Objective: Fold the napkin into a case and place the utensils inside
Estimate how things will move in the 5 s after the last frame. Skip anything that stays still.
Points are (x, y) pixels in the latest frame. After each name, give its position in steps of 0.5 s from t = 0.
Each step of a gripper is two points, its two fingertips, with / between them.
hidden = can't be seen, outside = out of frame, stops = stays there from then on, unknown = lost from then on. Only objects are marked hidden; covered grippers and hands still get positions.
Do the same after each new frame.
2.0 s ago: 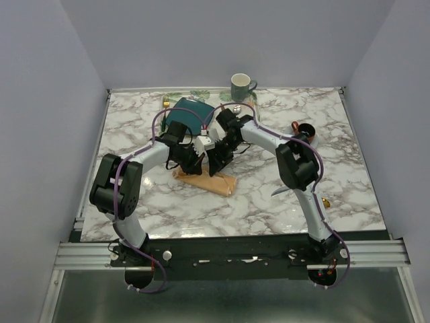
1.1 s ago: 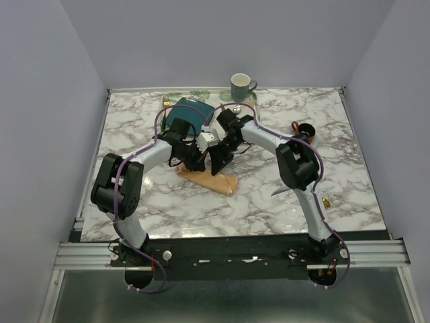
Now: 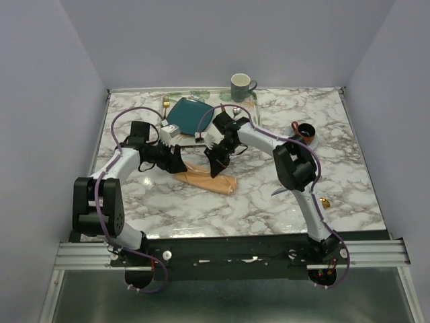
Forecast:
robot's left gripper: (179, 164)/(187, 169) (181, 167)/(183, 167) (181, 160)/(185, 161) (193, 167)/(193, 167) (190, 171)/(190, 171) (189, 162)/(191, 161) (199, 169)/(199, 169) (200, 175)/(200, 175) (201, 176)/(201, 176) (198, 162)/(199, 162) (199, 176)/(199, 176)
robot's right gripper: (212, 177)/(212, 177) (210, 174)/(210, 174) (211, 176)/(211, 176) (211, 177)/(211, 177) (210, 175)/(210, 169) (218, 173)/(219, 168) (231, 170)/(234, 169) (227, 179)/(230, 178) (227, 177)/(230, 176) (222, 169)/(224, 166) (216, 167)/(220, 162)

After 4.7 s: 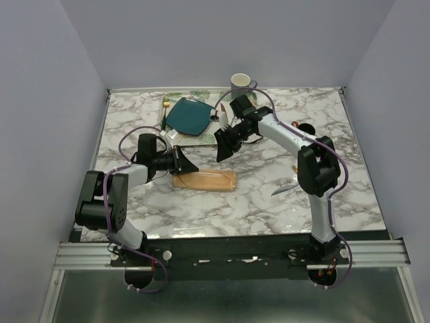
peach cloth napkin: (205, 180) (205, 179) (205, 178) (205, 178) (205, 178) (205, 178) (207, 179) (210, 171) (213, 158) (213, 164) (211, 175)
robot's left gripper: (198, 168)/(198, 168) (199, 175)/(199, 175) (199, 172)/(199, 172) (200, 171)/(200, 171) (201, 173)/(201, 173) (202, 173)/(202, 173) (203, 172)/(203, 172) (195, 158)/(201, 156) (165, 154)/(177, 152) (158, 162)/(171, 159) (159, 168)/(172, 166)
robot's right gripper: (217, 162)/(220, 158) (215, 171)/(220, 165) (216, 173)/(219, 169) (215, 174)/(216, 172) (214, 176)/(217, 171) (210, 172)/(213, 166) (211, 174)/(211, 173) (215, 171)/(215, 171) (217, 148)/(217, 148) (216, 169)/(216, 169) (212, 191)/(213, 174)

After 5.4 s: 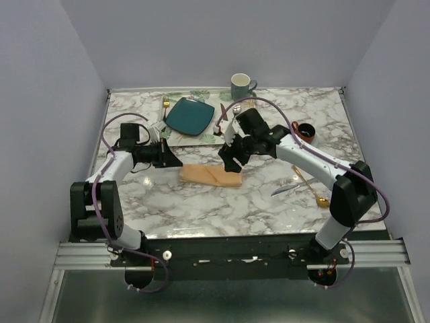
peach cloth napkin: (211, 176) (212, 177) (213, 178) (214, 178) (216, 180) (218, 183) stops
robot's left gripper: (182, 163)/(182, 163) (193, 177)/(193, 177) (186, 172)/(189, 173) (184, 183)/(186, 185) (192, 174)/(194, 175) (208, 183)/(210, 184) (196, 150)/(205, 158) (196, 147)/(204, 157) (196, 149)/(204, 159) stops
robot's right gripper: (225, 171)/(231, 159) (229, 189)/(234, 186) (230, 184)/(235, 179) (226, 168)/(234, 160) (232, 199)/(238, 192) (227, 213)/(234, 207) (266, 178)/(275, 168) (312, 187)/(320, 180) (313, 191)/(320, 185) (311, 190)/(318, 185) (308, 195)/(314, 191)

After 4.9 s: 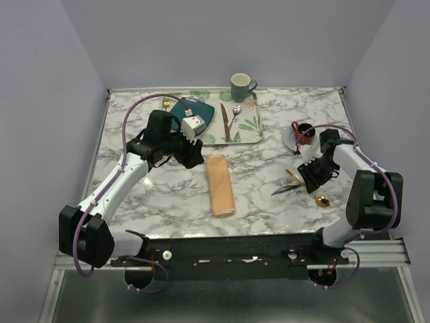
gold spoon: (308, 188) (309, 186) (286, 172) (269, 191) (264, 190) (257, 175) (239, 141) (234, 134) (232, 131) stops
robot's left gripper: (195, 151)/(204, 161) (193, 150)/(203, 159) (208, 136)/(216, 147) (232, 178)/(237, 184) (242, 190)/(245, 194) (245, 191)/(245, 191) (238, 157)/(238, 157) (236, 149)/(236, 149) (237, 150)/(237, 150) (237, 149)/(237, 149) (233, 149)/(237, 149)
robot's right gripper: (309, 192)/(315, 187) (312, 192)/(312, 192) (290, 174)/(290, 174) (270, 188)/(270, 188) (263, 181)/(263, 181) (259, 170)/(257, 167) (263, 125)/(275, 111) (241, 133)/(247, 132) (232, 127)/(237, 127) (231, 126)/(232, 126) (231, 122)/(231, 122)

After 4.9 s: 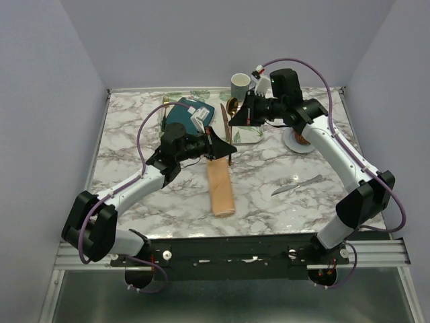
gold spoon: (231, 131) (224, 139) (218, 147) (214, 155) (213, 159) (211, 161) (212, 164) (213, 167) (215, 170) (215, 176) (215, 181)
robot's left gripper: (237, 148)/(237, 148) (189, 146)/(202, 143) (176, 153)/(188, 148) (174, 157)/(188, 152) (174, 161)/(187, 156) (172, 164)/(186, 160) (171, 165)/(185, 161) (169, 167)/(183, 163) (169, 170)/(183, 165) (173, 169)/(184, 164) (176, 165)/(186, 160)
robot's right gripper: (230, 123)/(230, 123) (227, 125)/(227, 125) (218, 141)/(218, 141) (212, 151)/(212, 151) (211, 154)/(211, 154) (210, 157)/(210, 157) (208, 153)/(208, 153) (212, 161)/(212, 161) (213, 165)/(213, 165) (213, 171)/(213, 171) (214, 176)/(214, 176)

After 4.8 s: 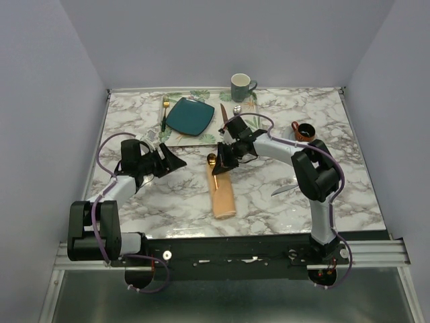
robot's left gripper: (176, 167)/(185, 162) (177, 164)/(186, 158) (176, 164)/(186, 158) (174, 154)/(187, 157) (178, 155)/(191, 161) (178, 156)/(191, 161) (178, 156)/(191, 161) (178, 156)/(191, 161) (177, 153)/(191, 157) stops
robot's right gripper: (214, 174)/(214, 174) (213, 179)/(216, 179) (215, 174)/(223, 174) (271, 158)/(279, 146) (299, 189)/(297, 176) (299, 186)/(296, 174) (298, 188)/(296, 182) (294, 184)/(294, 184) (288, 170)/(288, 170) (294, 188)/(295, 180) (293, 185)/(294, 180)

